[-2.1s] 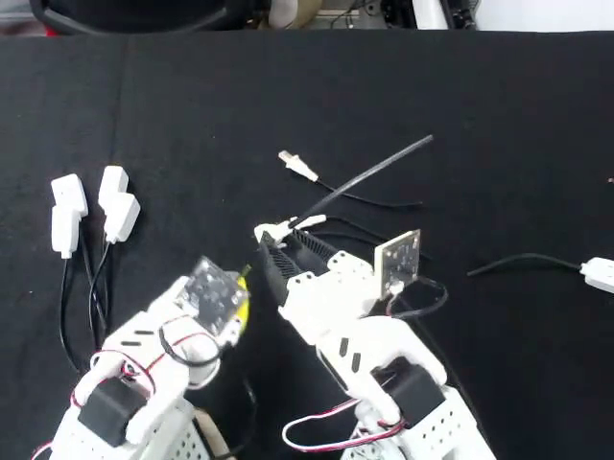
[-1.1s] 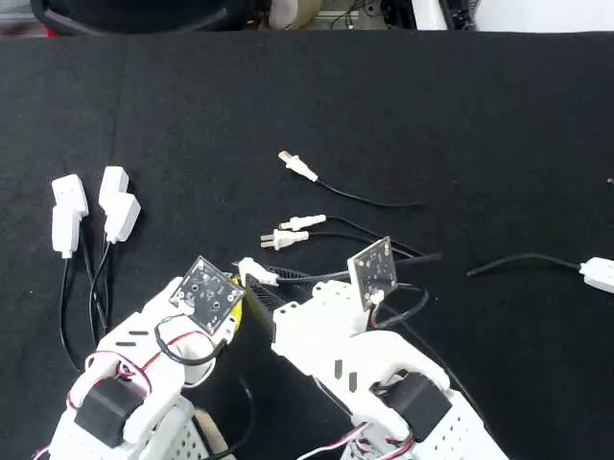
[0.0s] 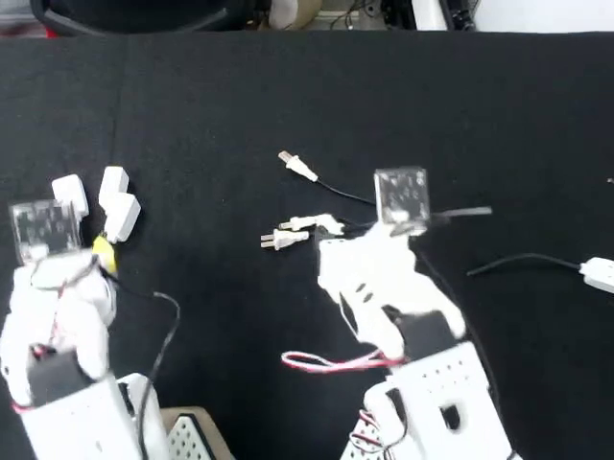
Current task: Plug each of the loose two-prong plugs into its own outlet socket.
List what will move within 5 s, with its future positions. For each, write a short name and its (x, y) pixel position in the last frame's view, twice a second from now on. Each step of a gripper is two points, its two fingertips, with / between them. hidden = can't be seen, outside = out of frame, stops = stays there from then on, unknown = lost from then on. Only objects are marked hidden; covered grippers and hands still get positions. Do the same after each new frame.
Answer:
white two-prong plug: (328, 224) (326, 225) (325, 225) (335, 224) (349, 221) stops
white outlet socket: (112, 190) (112, 190) hidden hidden (186, 211) (172, 205) (151, 190) hidden hidden hidden (120, 196)
white outlet socket: hidden hidden hidden hidden (65, 231) (65, 231) (65, 231) hidden hidden hidden (43, 243)
left gripper: (58, 234)/(100, 237) (82, 221)/(121, 223) (98, 218)/(122, 222) (132, 230)/(148, 235) (170, 246)/(184, 253) (156, 244)/(173, 251) (127, 228)/(156, 238) (118, 221)/(164, 236) (122, 217)/(174, 234) (123, 222)/(173, 237) (184, 260)/(217, 275)
right gripper: (318, 230)/(334, 224) (316, 232)/(332, 225) (316, 232)/(332, 225) (325, 229)/(341, 224) (338, 226)/(354, 221) stops

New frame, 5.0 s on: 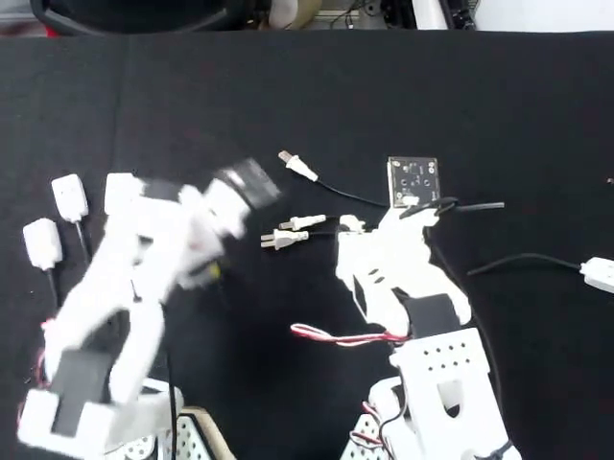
white two-prong plug: (352, 223) (377, 212) (421, 211) (427, 212) (426, 212) (423, 212) (357, 238) (315, 262) (302, 271) stops
white outlet socket: hidden hidden hidden (288, 303) (286, 298) (281, 286) stops
left gripper: (184, 260)/(217, 275) (248, 299)/(264, 322) (273, 299)/(297, 335) (274, 290)/(310, 334) (266, 279)/(298, 310) (255, 269)/(281, 297) (201, 263)/(244, 296) (158, 267)/(211, 306) (150, 268)/(204, 308) stops
right gripper: (341, 228)/(357, 222) (364, 218)/(382, 212) (408, 216)/(425, 211) (413, 216)/(432, 212) (412, 216)/(431, 212) (409, 216)/(428, 212) (346, 244)/(363, 237) (306, 271)/(321, 262) (294, 280)/(309, 270) stops

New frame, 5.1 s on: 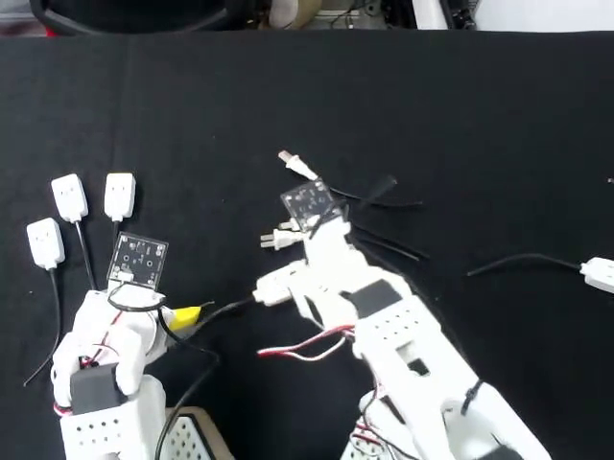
white two-prong plug: (302, 273) hidden hidden (434, 268) hidden hidden hidden hidden hidden hidden hidden
white outlet socket: (279, 287) (282, 287) (310, 285) (411, 278) hidden (611, 310) stops
left gripper: (150, 268)/(204, 308) (150, 268)/(204, 308) (150, 268)/(204, 308) (150, 268)/(204, 308) (150, 268)/(204, 308) (150, 268)/(204, 308) (140, 272)/(197, 313) (137, 277)/(191, 322) stops
right gripper: (296, 281)/(311, 270) (301, 281)/(315, 270) (329, 280)/(343, 269) (460, 283)/(472, 270) (582, 312)/(595, 299) outside (541, 263)/(566, 255) (414, 231)/(441, 220) (313, 222)/(338, 206) (300, 230)/(321, 214) (299, 231)/(316, 215)

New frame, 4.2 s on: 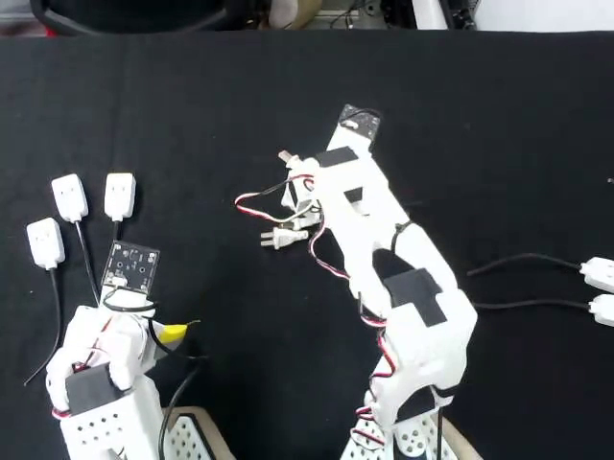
white two-prong plug: (303, 222) (302, 223) (301, 224) (300, 224) (322, 235) (344, 247) (339, 265) (340, 299) (337, 297) (337, 297) (320, 279)
left gripper: (139, 278)/(191, 325) (139, 278)/(191, 325) (139, 278)/(191, 325) (139, 278)/(191, 325) (139, 278)/(191, 325) (139, 278)/(191, 325) (139, 278)/(191, 325) (139, 278)/(191, 325) (139, 278)/(191, 325) (139, 278)/(191, 325) (156, 275)/(207, 321)
right gripper: (301, 230)/(324, 213) (300, 230)/(319, 214) (299, 231)/(314, 216) (297, 231)/(309, 218) (318, 238)/(331, 228) (338, 245)/(353, 238) (332, 263)/(347, 257) (329, 292)/(345, 287) (326, 290)/(342, 285) (328, 290)/(344, 284) (310, 275)/(327, 269)

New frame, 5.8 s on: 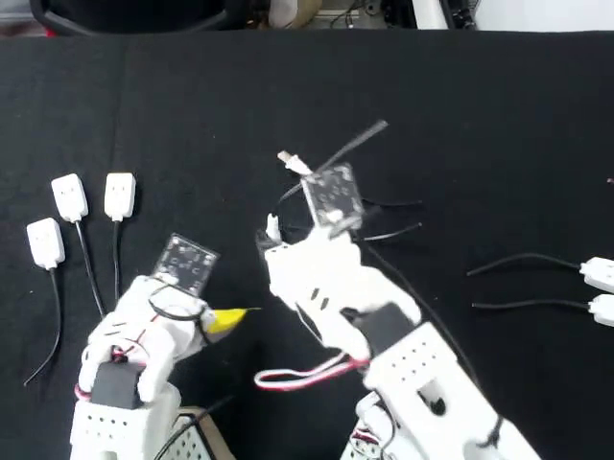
white two-prong plug: (273, 229) (265, 246) (257, 264) (252, 276) (251, 279) (250, 283) (246, 290) (251, 291) (274, 274) (301, 253) (306, 247)
left gripper: (200, 265)/(248, 310) (209, 266)/(244, 297) (218, 266)/(239, 284) (219, 262)/(236, 271) (209, 251)/(236, 259) (199, 241)/(236, 247) (190, 237)/(229, 242) (167, 230)/(207, 230) (106, 222)/(151, 219) (54, 214)/(104, 213) (88, 200)/(141, 201)
right gripper: (262, 235)/(282, 230) (254, 252)/(274, 244) (246, 269)/(265, 257) (239, 280)/(258, 266) (236, 281)/(254, 269) (233, 283)/(249, 271) (229, 290)/(246, 278) (234, 292)/(251, 280) (259, 277)/(277, 268) (290, 258)/(307, 251) (295, 252)/(312, 245)

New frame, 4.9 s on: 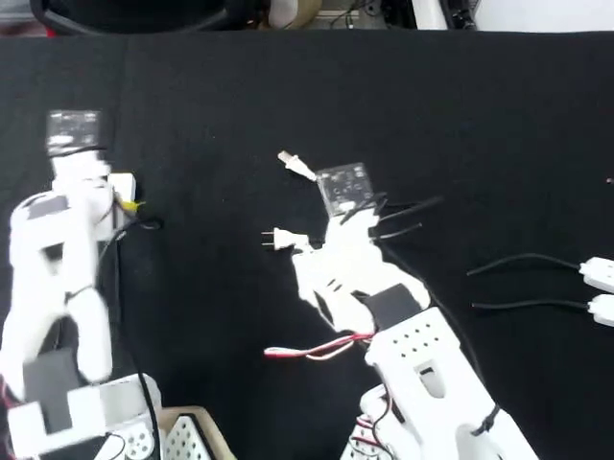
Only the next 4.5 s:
white two-prong plug: (305, 248) (309, 245) (317, 240) (357, 229) (401, 225) (403, 224) (403, 224) (403, 224) (408, 225) (414, 225)
white outlet socket: (120, 196) (120, 196) hidden hidden hidden hidden (278, 314) hidden hidden hidden
left gripper: (84, 204)/(138, 204) (99, 187)/(146, 187) (124, 189)/(161, 190) (199, 242)/(224, 255) (263, 301)/(280, 325) (268, 303)/(287, 327) (277, 305)/(297, 330) (276, 315)/(293, 342) (276, 309)/(293, 336) (277, 299)/(293, 325)
right gripper: (294, 253)/(311, 246) (298, 251)/(316, 243) (306, 245)/(323, 238) (345, 234)/(364, 228) (390, 231)/(408, 225) (391, 230)/(410, 224) (391, 230)/(410, 224) (391, 230)/(410, 224) (396, 230)/(415, 225) (403, 231)/(421, 225)

